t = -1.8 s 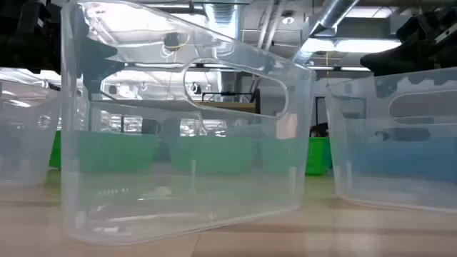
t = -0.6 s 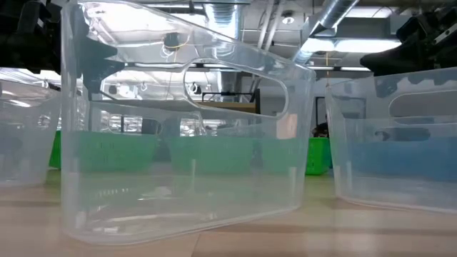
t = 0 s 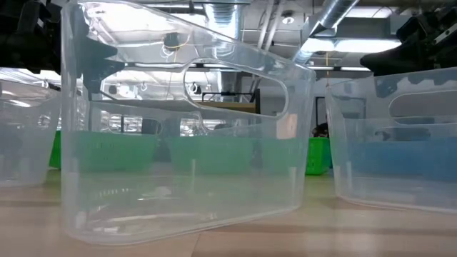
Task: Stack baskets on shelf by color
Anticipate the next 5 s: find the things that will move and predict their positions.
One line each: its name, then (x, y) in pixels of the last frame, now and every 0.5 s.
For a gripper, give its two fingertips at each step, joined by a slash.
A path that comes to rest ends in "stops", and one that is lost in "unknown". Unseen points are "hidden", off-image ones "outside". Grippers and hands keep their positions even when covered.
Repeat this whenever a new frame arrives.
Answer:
blue plastic basket: (391, 158) (391, 158) (391, 158) (391, 158) (391, 158) (391, 158) (391, 158) (394, 157) (382, 125) (313, 49) (232, 40)
robot's left gripper: (124, 65)/(115, 51) (122, 69)/(118, 46) (127, 66)/(126, 44) (114, 11)/outside outside (114, 3)/outside (115, 6)/outside (115, 6)/outside (115, 5)/outside (114, 2)/outside (114, 2)/outside
robot's right gripper: (364, 65)/(360, 68) (363, 65)/(360, 68) (363, 64)/(360, 67) (361, 33)/(358, 39) (328, 47)/(329, 51) (357, 101)/(366, 102) (363, 135)/(380, 135) (373, 151)/(382, 151) (373, 127)/(374, 127) outside (218, 17)/(218, 18)

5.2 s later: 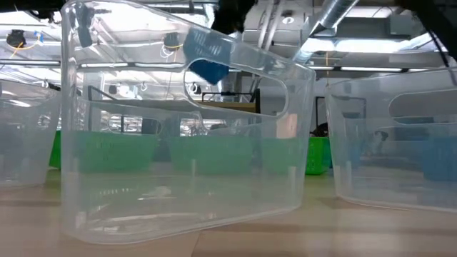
blue plastic basket: (208, 55) (209, 81) (212, 90) (212, 90) (212, 90) (207, 90) (207, 90) (193, 90) (188, 90) stops
robot's left gripper: (114, 3)/outside (115, 6)/outside (115, 5)/outside (116, 8)/outside (115, 3)/outside (115, 2)/outside (115, 5)/outside (115, 8)/outside outside (183, 31)/(184, 30) (177, 82)/(178, 82)
robot's right gripper: (207, 47)/(207, 47) (208, 74)/(209, 74) (216, 45)/(222, 47) (270, 56)/(276, 57) (239, 83)/(244, 84) (210, 61)/(216, 65) (240, 94)/(246, 94) (207, 79)/(212, 80) (230, 31)/(234, 34) (262, 8)/(266, 13) (292, 31)/(296, 33)

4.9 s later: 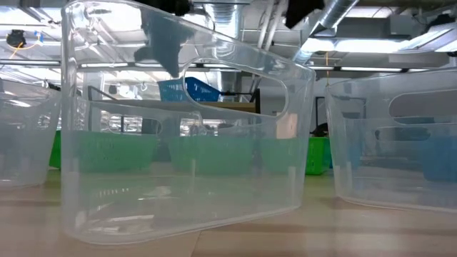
blue plastic basket: (188, 90) (190, 86) (188, 89) (167, 89) (151, 89) (139, 88) (130, 88) stops
robot's left gripper: (178, 79)/(178, 79) (178, 89)/(181, 88) (171, 94)/(175, 93) (155, 87)/(156, 87) (126, 62)/(126, 62) (119, 81)/(119, 81) (113, 80)/(115, 80) (109, 71)/(114, 71) (100, 33)/(105, 31) (98, 22)/(103, 19) (98, 22)/(103, 19)
robot's right gripper: (287, 28)/(291, 30) (292, 31)/(296, 33) (291, 31)/(295, 33) (290, 31)/(294, 33) (283, 28)/(287, 30) (282, 34)/(285, 36) (281, 34)/(285, 36) (250, 28)/(254, 33) (288, 85)/(291, 86) (321, 122)/(327, 123) (293, 134)/(307, 137)

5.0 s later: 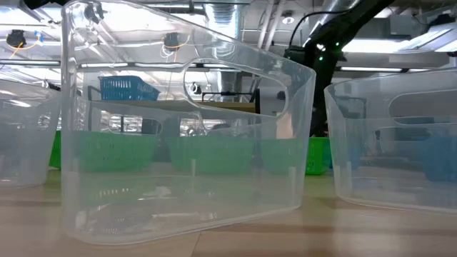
blue plastic basket: (340, 154) (340, 154) (338, 152) (248, 47) (171, 27) (146, 39) (143, 51) (142, 58) (142, 48) (142, 38) (136, 62)
robot's left gripper: (98, 22)/(103, 19) (98, 23)/(102, 20) (98, 22)/(103, 20) (98, 22)/(103, 20) (95, 21)/(99, 18) (93, 21)/(97, 18) (92, 21)/(96, 19) stops
robot's right gripper: (293, 134)/(307, 137) (291, 149)/(302, 150) (308, 139)/(308, 139) (241, 27)/(241, 27) (174, 19)/(174, 19) (147, 37)/(148, 37) (148, 42)/(150, 42) (141, 49)/(143, 49) (142, 51)/(145, 51) (134, 27)/(136, 28) (128, 47)/(130, 47)

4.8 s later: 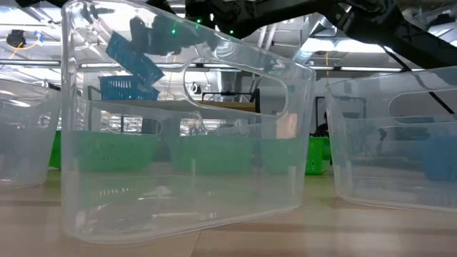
blue plastic basket: (134, 59) (137, 66) (138, 77) (136, 86) stops
blue plastic basket: (444, 159) (444, 159) (444, 159) (444, 159) (444, 159) (444, 159) (444, 159) (444, 159) (448, 154) (450, 120) (382, 49)
robot's right gripper: (127, 45)/(130, 46) (131, 55)/(133, 56) (131, 59)/(135, 59) (141, 42)/(150, 42) (279, 14)/(286, 18) (416, 44)/(427, 49) outside outside outside outside (389, 41)/(389, 41)

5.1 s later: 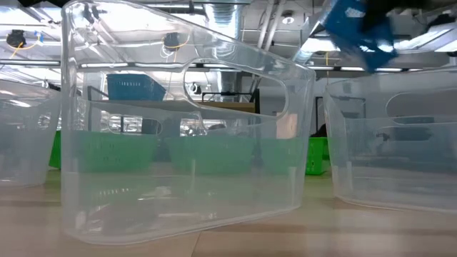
blue plastic basket: (359, 32) (217, 11) (168, 26) (160, 41) (154, 52) (149, 60) (144, 70) (139, 82) stops
robot's right gripper: (353, 33)/(353, 33) (211, 26)/(211, 26) (155, 35)/(155, 35) (145, 57)/(145, 57) (145, 60)/(146, 60) (145, 62)/(148, 63) (145, 62)/(148, 63) (146, 43)/(156, 46) (197, 66)/(199, 66) (186, 94)/(186, 94) (160, 80)/(160, 80)

